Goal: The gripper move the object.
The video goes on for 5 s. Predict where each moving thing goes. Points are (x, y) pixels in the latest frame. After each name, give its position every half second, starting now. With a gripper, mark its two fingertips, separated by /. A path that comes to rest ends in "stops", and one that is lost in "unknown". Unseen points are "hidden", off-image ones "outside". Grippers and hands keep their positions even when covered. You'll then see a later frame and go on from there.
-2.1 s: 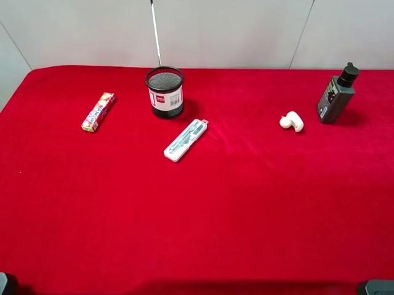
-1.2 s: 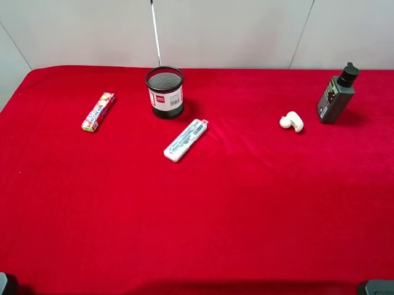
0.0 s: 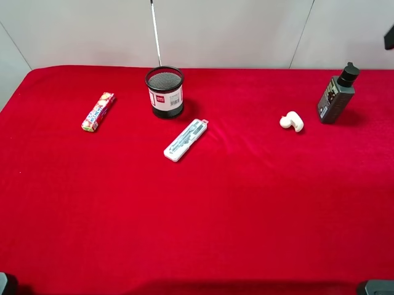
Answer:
dark bottle with black cap: (337, 95) (337, 95) (337, 95) (337, 95) (337, 95) (338, 94) (340, 94) (341, 92) (348, 82) (351, 63) (333, 45)
black robot gripper: (387, 48)/(393, 49) (354, 37)/(393, 39) (330, 55)/(382, 56) (324, 78)/(369, 81) (319, 93)/(360, 97) (321, 99)/(354, 100) (331, 101)/(346, 96) (332, 98)/(348, 94) (338, 89)/(354, 85) (341, 70)/(358, 66) (322, 52)/(340, 48)

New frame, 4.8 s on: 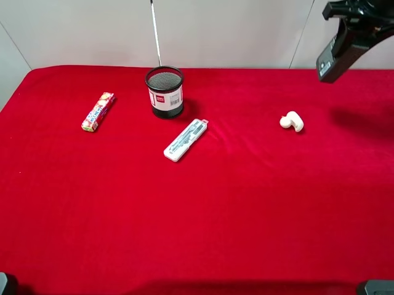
dark bottle with black cap: (345, 50) (319, 40) (280, 54) (247, 66) (222, 86) (208, 113) (212, 129) (219, 133) (222, 132) (223, 133) (222, 136)
black robot gripper: (335, 56)/(352, 53) (308, 47)/(326, 43) (268, 62)/(287, 58) (234, 76)/(255, 71) (209, 96)/(231, 91) (197, 123)/(220, 119) (202, 138)/(223, 134) (209, 142)/(230, 137) (213, 141)/(233, 136) (211, 142)/(236, 136) (207, 143)/(238, 137)

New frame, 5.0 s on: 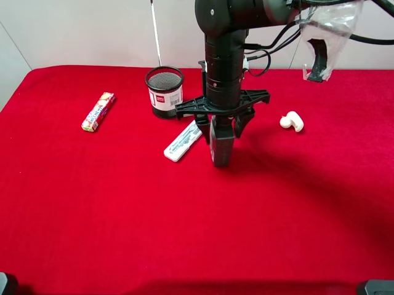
black robot gripper: (208, 143)/(238, 137) (199, 138)/(240, 131) (193, 125)/(236, 119) (193, 101)/(239, 96) (199, 75)/(251, 68) (226, 57)/(289, 45) (283, 68)/(350, 52) (320, 47)/(392, 24) (351, 55)/(393, 31) outside outside

